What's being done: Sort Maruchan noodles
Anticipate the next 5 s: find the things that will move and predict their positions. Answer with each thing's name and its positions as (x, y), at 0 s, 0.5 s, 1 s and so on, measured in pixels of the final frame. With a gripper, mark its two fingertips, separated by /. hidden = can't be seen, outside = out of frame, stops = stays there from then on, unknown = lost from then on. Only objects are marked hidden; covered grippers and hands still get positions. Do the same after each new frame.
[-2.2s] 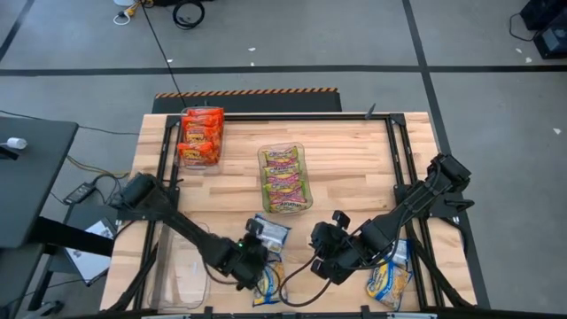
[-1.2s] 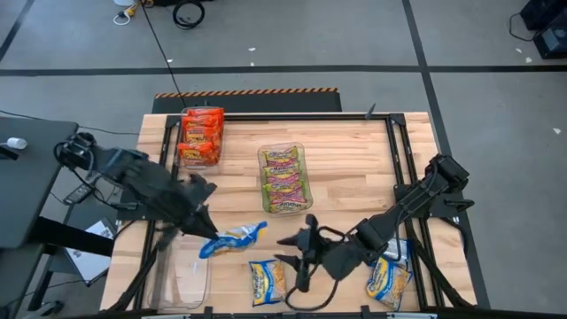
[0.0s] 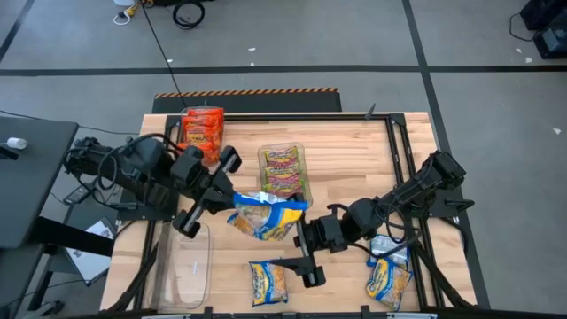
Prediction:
blue Maruchan noodle packet: (266, 216) (276, 206) (272, 204) (273, 206) (278, 197) (315, 204) (311, 209) hidden (308, 233) stops
robot's left gripper: (246, 204)/(246, 204) (258, 198)/(258, 199) (257, 198)/(256, 199) (259, 195)/(258, 197) (234, 176)/(228, 194) (266, 174)/(271, 190) (307, 193)/(310, 213) (309, 196)/(311, 214) (295, 205)/(296, 211) (296, 247)/(297, 254) (318, 249)/(320, 263)
robot's right gripper: (268, 260)/(262, 226) (273, 237)/(270, 211) (272, 224)/(271, 196) (273, 215)/(272, 193) (279, 211)/(281, 195) (324, 214)/(325, 202) (321, 216)/(321, 205) (310, 215)/(310, 203) (317, 216)/(319, 197) (334, 259)/(332, 241) (346, 252)/(347, 234)

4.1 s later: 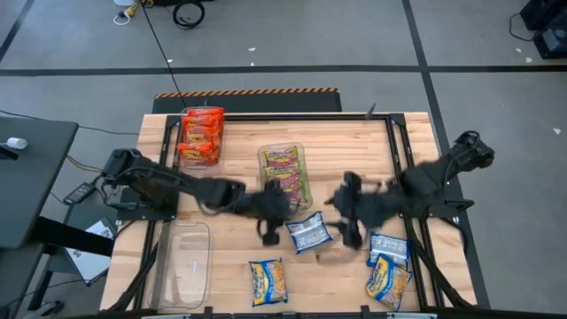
blue Maruchan noodle packet: (308, 233) (308, 233) (308, 232) (308, 231) (308, 232) (293, 247) (232, 267) (200, 280) (185, 288) (180, 289) (175, 291)
robot's left gripper: (294, 216)/(294, 221) (300, 251)/(301, 259) (319, 243)/(321, 256) (315, 239)/(318, 249) (311, 240)/(312, 243) (304, 246)/(304, 246) (240, 264)/(240, 264) (177, 277)/(177, 277) (187, 296)/(186, 296) (177, 306)/(177, 306) (174, 294)/(174, 294)
robot's right gripper: (323, 224)/(324, 204) (334, 260)/(333, 242) (351, 250)/(352, 231) (355, 249)/(358, 231) (353, 249)/(356, 231) (354, 252)/(357, 234) (345, 253)/(348, 235) (314, 253)/(319, 235) (286, 262)/(291, 246) (281, 252)/(288, 237) (265, 246)/(270, 230)

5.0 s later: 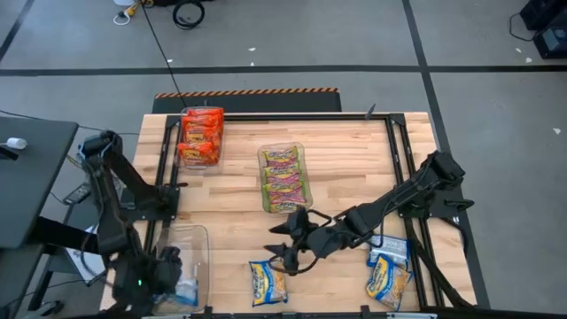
robot's left gripper: (174, 294)/(174, 294) (180, 295)/(180, 295) (186, 293)/(185, 294) (178, 297)/(175, 302) (182, 290)/(180, 298) (190, 296)/(188, 304) (185, 302)/(184, 307) (177, 304)/(177, 304) (176, 305)/(176, 305) (185, 304)/(185, 304) (184, 300)/(184, 300)
robot's right gripper: (265, 246)/(270, 230) (237, 260)/(243, 242) (237, 260)/(243, 241) (235, 250)/(242, 232) (242, 245)/(248, 228) (248, 251)/(253, 234) (254, 260)/(258, 242) (257, 270)/(261, 251) (257, 274)/(261, 255) (254, 279)/(258, 260) (250, 271)/(254, 252)

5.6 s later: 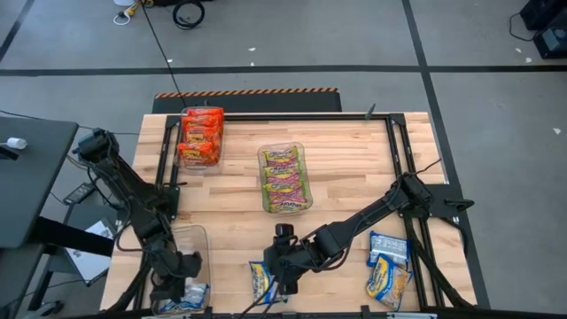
blue Maruchan noodle packet: (268, 282) (268, 282) (268, 282) (268, 282) (271, 283) (274, 282) (273, 268) (210, 250) (184, 257) (184, 275) (182, 286)
robot's left gripper: (182, 298)/(178, 306) (223, 274)/(225, 280) (259, 270)/(267, 274) (250, 287)/(259, 290) (253, 282)/(267, 284) (261, 285)/(271, 286) (266, 270)/(267, 270) (195, 245)/(196, 246) (166, 250)/(166, 251) (169, 269)/(170, 271) (179, 298)/(179, 301)
robot's right gripper: (269, 271)/(268, 252) (290, 268)/(288, 250) (322, 268)/(317, 250) (328, 276)/(325, 257) (331, 282)/(329, 263) (332, 285)/(331, 263) (333, 279)/(332, 258) (309, 265)/(309, 244) (283, 241)/(287, 222) (282, 239)/(286, 220) (287, 254)/(289, 234)

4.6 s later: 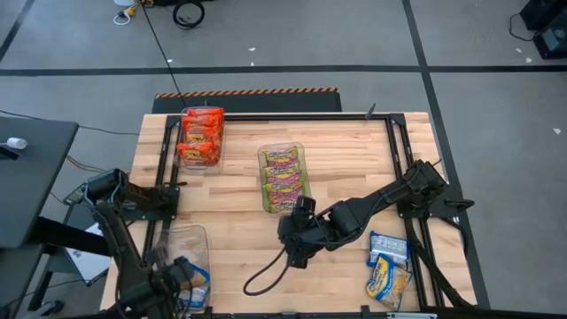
blue Maruchan noodle packet: (388, 252) (388, 252) (388, 252) (388, 252) (388, 252) (388, 252) (387, 251) (381, 250) (303, 223) (297, 217) (276, 220)
robot's left gripper: (173, 278)/(174, 281) (179, 302)/(180, 305) (181, 297)/(184, 308) (182, 298)/(186, 310) (192, 293)/(197, 304) (243, 270)/(247, 281) (246, 249)/(244, 263) (232, 208)/(230, 223) (225, 179)/(225, 198) (261, 204)/(253, 229) (279, 216)/(261, 237)
robot's right gripper: (283, 241)/(286, 222) (288, 255)/(289, 235) (302, 252)/(304, 232) (351, 262)/(352, 244) (387, 259)/(386, 241) (386, 260)/(387, 245) (387, 256)/(387, 244) (376, 244)/(376, 243) (312, 221)/(312, 220) (300, 213)/(299, 212) (278, 219)/(277, 218)

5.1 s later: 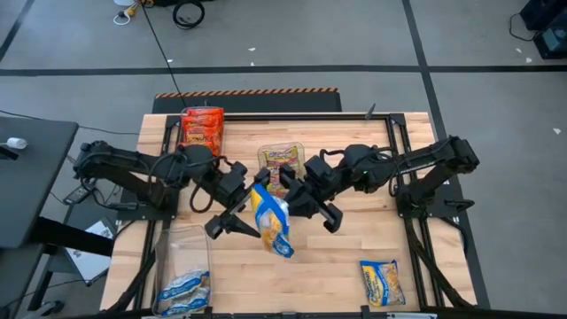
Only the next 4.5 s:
blue Maruchan noodle packet: (272, 221) (264, 209) (227, 202) (183, 235) (180, 249) (182, 267) (183, 276) (183, 278) (183, 275) (183, 274)
robot's left gripper: (279, 216)/(261, 236) (275, 212)/(269, 219) (219, 200)/(218, 207) (161, 232)/(162, 239) (171, 248)/(173, 254) (174, 267)/(175, 274) (174, 274)/(176, 287) (174, 279)/(173, 293) (169, 278)/(170, 291) (184, 248)/(189, 259)
robot's right gripper: (275, 214)/(274, 212) (280, 196)/(273, 186) (309, 189)/(300, 168) (291, 195)/(290, 177) (297, 215)/(295, 197) (303, 228)/(301, 211) (303, 229)/(301, 213) (304, 227)/(303, 211) (324, 275)/(323, 258) (386, 288)/(382, 272)

